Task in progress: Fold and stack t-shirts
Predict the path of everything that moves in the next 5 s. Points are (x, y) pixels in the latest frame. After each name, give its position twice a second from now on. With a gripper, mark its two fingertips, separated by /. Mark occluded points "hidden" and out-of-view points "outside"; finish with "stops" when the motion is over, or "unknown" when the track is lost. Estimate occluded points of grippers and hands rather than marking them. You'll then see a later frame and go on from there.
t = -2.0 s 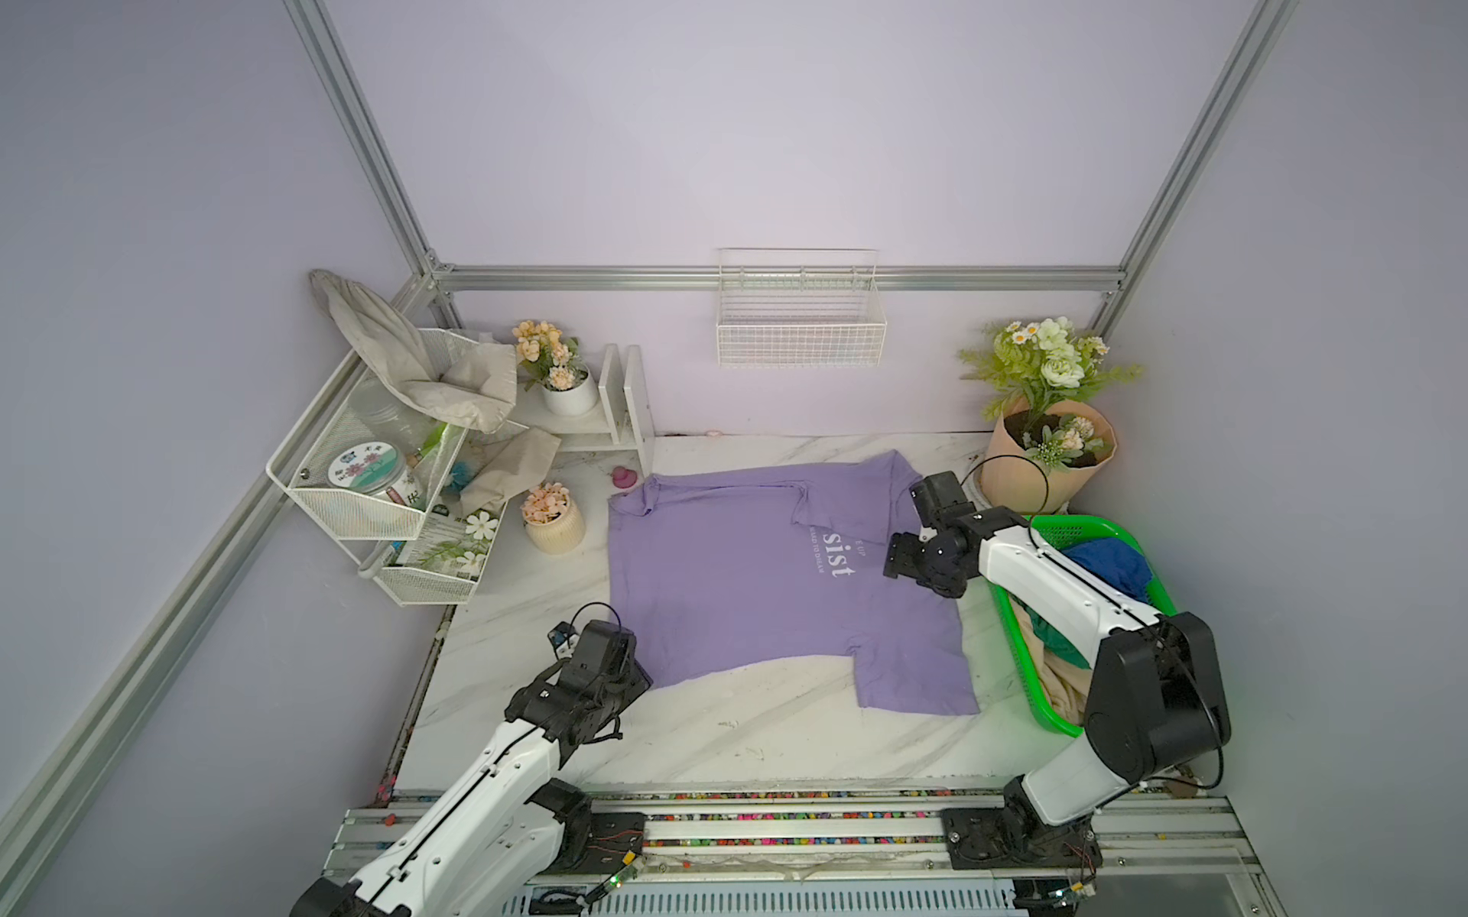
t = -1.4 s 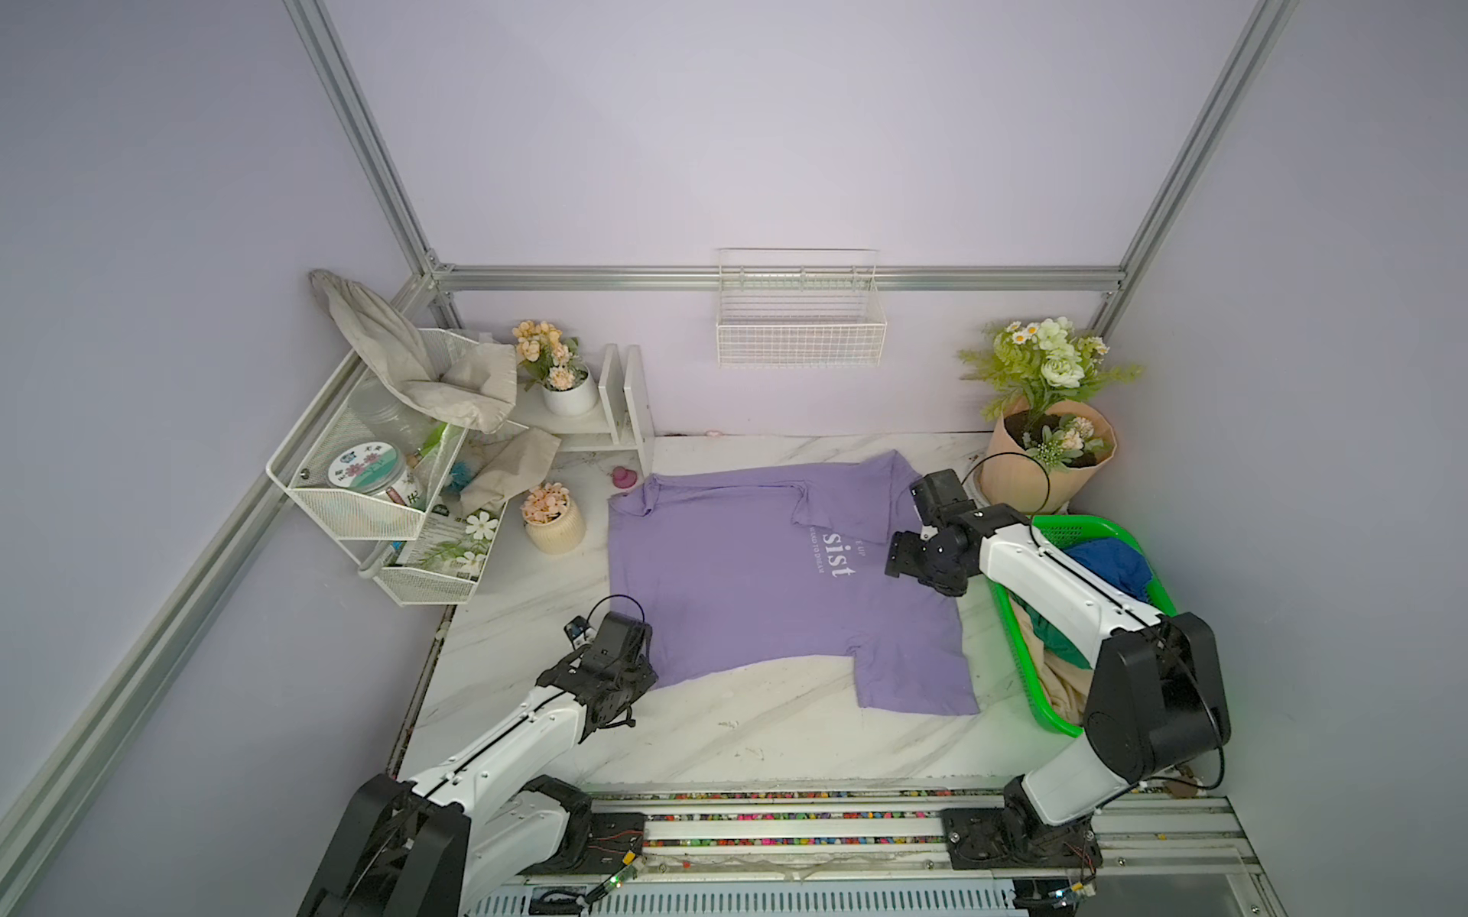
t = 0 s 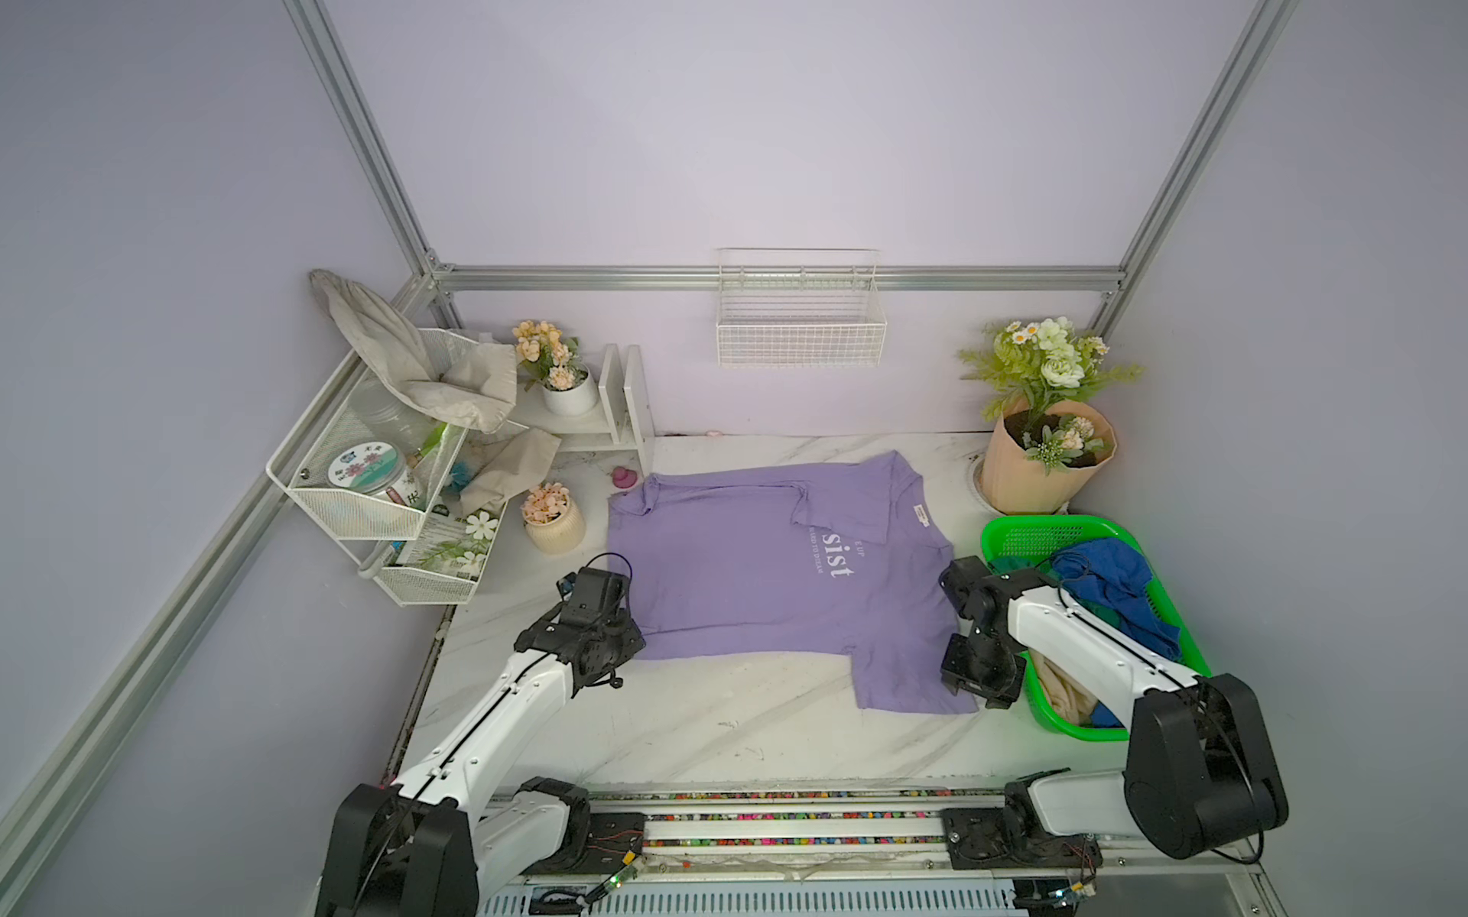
purple t-shirt: (789, 571) (789, 568) (789, 565) (789, 562) (789, 559) (784, 552) (780, 550) (783, 552) (784, 545) (780, 536) (777, 535)
robot's left gripper: (620, 645)/(620, 645) (618, 637)/(618, 637) (617, 627)/(617, 627) (616, 626)/(616, 626) (611, 610)/(611, 610) (605, 597)/(605, 596) (595, 600)/(596, 600) (609, 615)/(609, 615) (611, 613)/(611, 613) (610, 563)/(611, 563) (615, 572)/(615, 572)
robot's right gripper: (956, 694)/(988, 707) (946, 695)/(976, 708) (945, 707)/(972, 720) (946, 705)/(947, 706) (934, 655)/(935, 656) (927, 605)/(929, 606) (931, 573)/(932, 574) (961, 658)/(963, 660) (958, 585)/(960, 586) (943, 539)/(944, 540) (929, 510)/(931, 510)

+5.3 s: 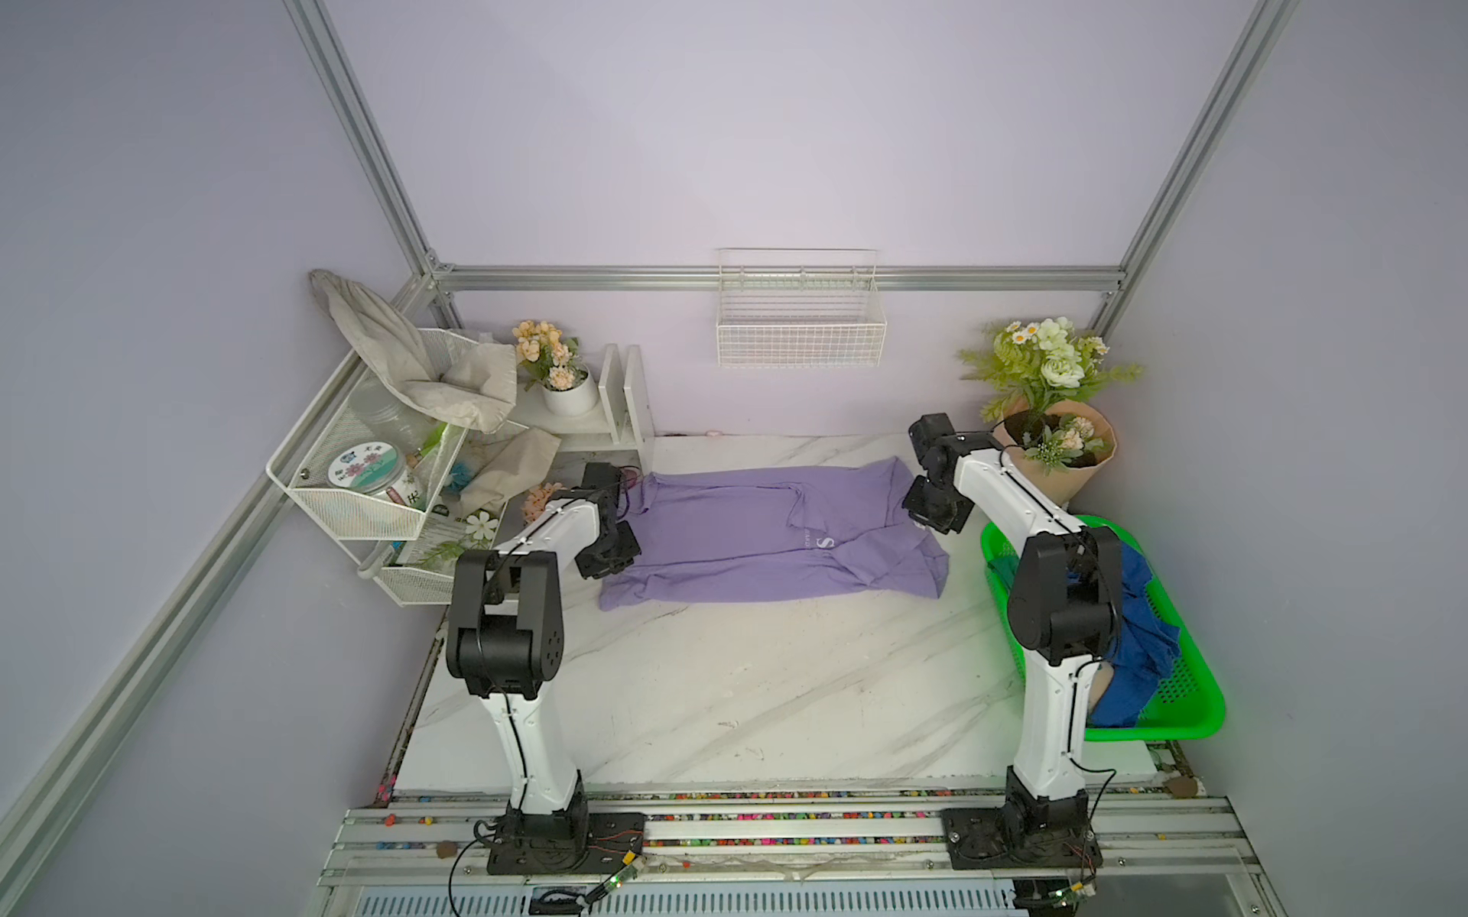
robot's left gripper: (611, 569)/(621, 565) (608, 527)/(624, 520) (608, 518)/(626, 510) (635, 537)/(656, 532) (635, 512)/(658, 511) (651, 506)/(651, 506) (632, 463)/(632, 463) (619, 515)/(619, 515) (621, 514)/(621, 514) stops
robot's right gripper: (925, 522)/(937, 527) (902, 518)/(925, 528) (871, 523)/(896, 532) (876, 551)/(902, 559) (879, 560)/(905, 568) (884, 560)/(910, 569) (889, 574)/(913, 582) (855, 516)/(880, 525) (875, 515)/(898, 524) (868, 520)/(890, 528) (876, 530)/(877, 531)

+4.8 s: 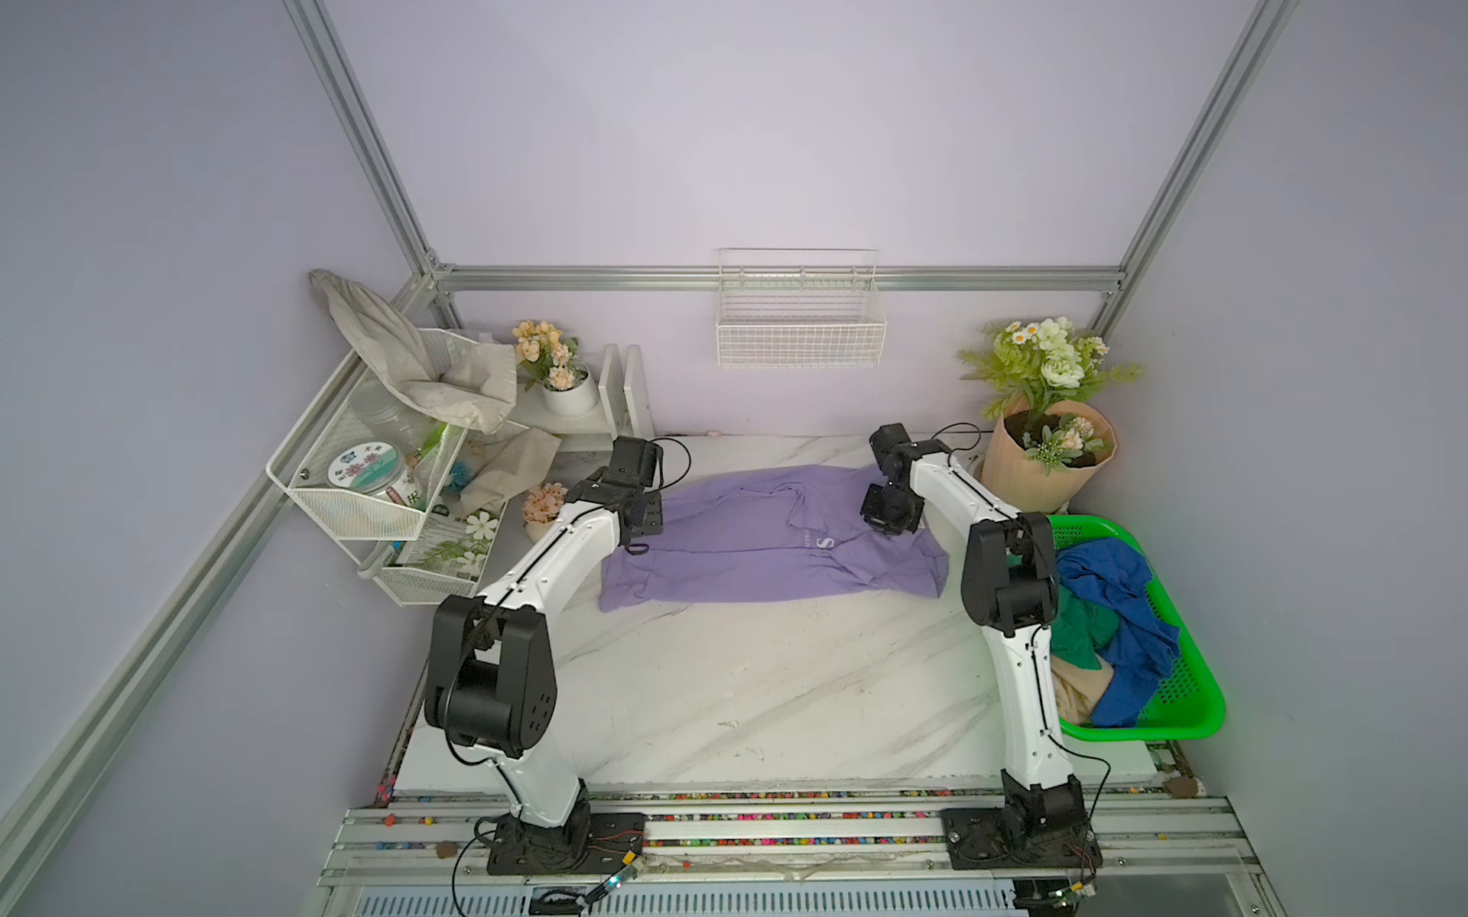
robot's left gripper: (631, 518)/(631, 518) (638, 526)/(638, 526) (649, 531)/(649, 531) stops
robot's right gripper: (874, 529)/(882, 532) (874, 527)/(875, 527) (873, 510)/(875, 510) (876, 530)/(888, 534) (872, 514)/(884, 517) (838, 514)/(856, 520) (851, 537)/(870, 540) (879, 575)/(899, 577) (889, 572)/(910, 574) (890, 545)/(911, 548) (895, 550)/(913, 554)

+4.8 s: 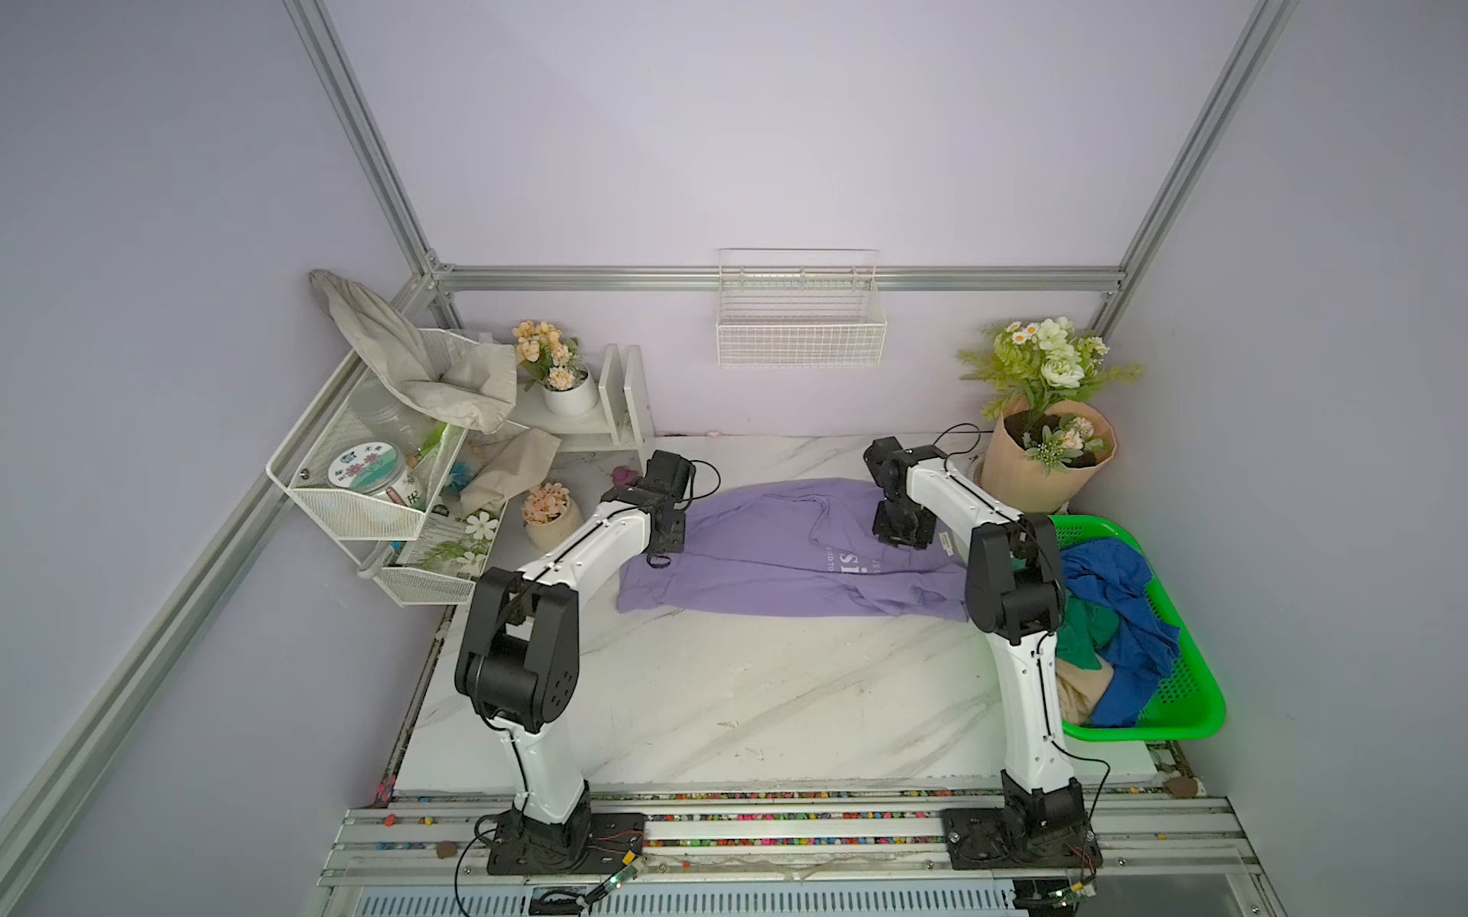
robot's left gripper: (651, 538)/(651, 538) (651, 538)/(651, 538) (651, 538)/(651, 538) (641, 527)/(641, 527) (617, 513)/(617, 513) (619, 534)/(620, 535) (610, 560)/(626, 562) (604, 565)/(631, 561) (622, 578)/(651, 571) stops
robot's right gripper: (895, 544)/(916, 548) (902, 554)/(904, 554) (903, 513)/(904, 514) (931, 502)/(933, 502) (946, 507)/(949, 507) (958, 566)/(960, 566) (950, 563)/(967, 566) (950, 578)/(970, 585) (940, 581)/(960, 590) (934, 592)/(945, 597) (949, 586)/(970, 595)

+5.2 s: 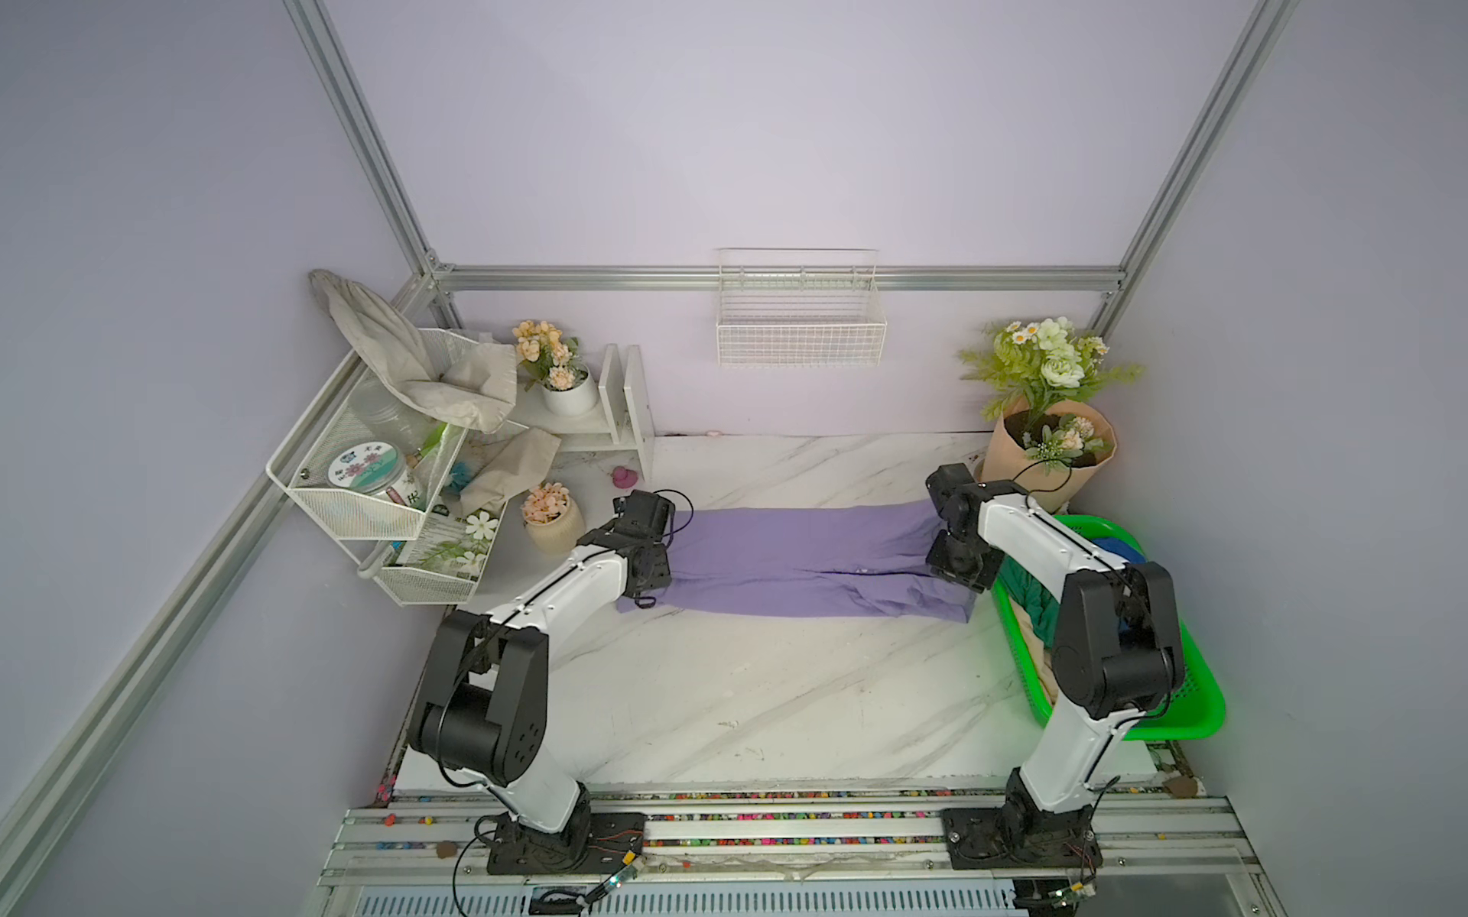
purple t-shirt: (798, 562) (798, 562) (798, 561) (798, 559) (798, 559) (798, 559) (798, 559) (780, 541) (757, 530) stops
robot's left gripper: (623, 577)/(653, 572) (623, 577)/(653, 572) (625, 578)/(654, 573) (628, 571)/(657, 567) (633, 570)/(662, 566) (633, 574)/(662, 571) (611, 578)/(640, 575) (604, 535)/(637, 530) stops
robot's right gripper: (950, 578)/(972, 588) (957, 594)/(959, 595) (956, 555)/(958, 556) (943, 530)/(945, 531) (928, 506)/(942, 515) (924, 549)/(926, 550) (921, 560)/(923, 561) (903, 557)/(905, 558) (831, 484)/(832, 485) (704, 546)/(706, 546) (750, 619)/(751, 619)

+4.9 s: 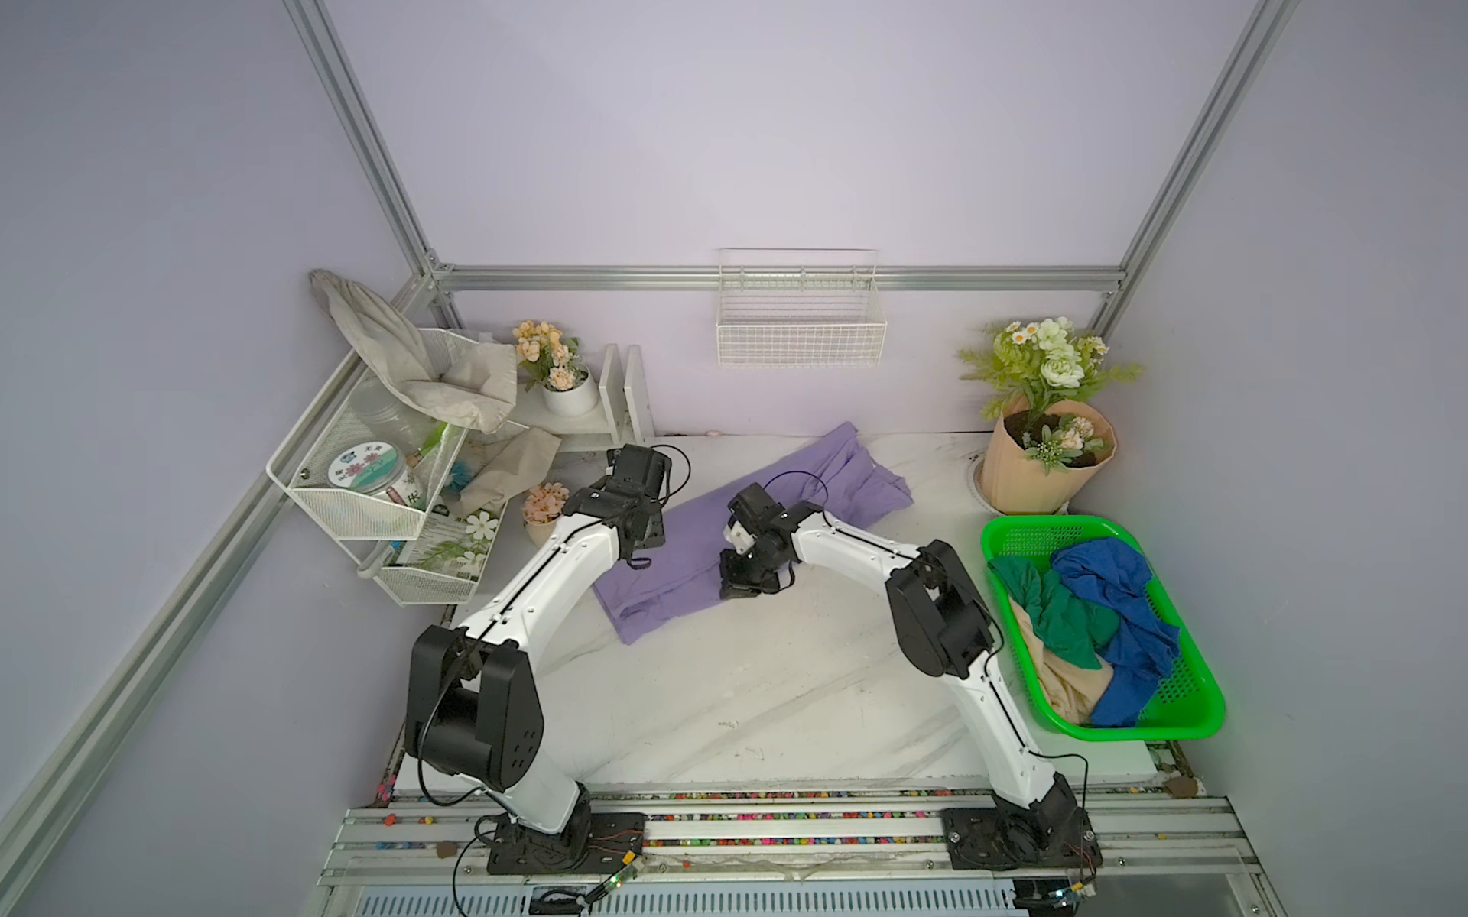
purple t-shirt: (752, 530) (752, 530) (752, 530) (750, 532) (748, 534) (735, 562) (778, 599) (837, 626) (849, 628) (849, 628) (837, 607)
robot's left gripper: (611, 532)/(643, 528) (619, 540)/(650, 536) (626, 547)/(656, 542) (626, 552)/(656, 547) (628, 555)/(657, 551) (633, 554)/(663, 550) (642, 566)/(671, 562) (661, 540)/(688, 534) (659, 537)/(687, 529) (657, 548)/(685, 540) (656, 549)/(684, 541)
robot's right gripper: (723, 600)/(725, 600) (835, 641)/(837, 641) (720, 569)/(721, 569) (753, 610)/(755, 610) (785, 566)/(787, 566) (689, 572)/(690, 572) (775, 635)/(777, 635) (867, 648)/(868, 649) (859, 550)/(860, 551) (846, 553)/(848, 553) (842, 561)/(843, 561)

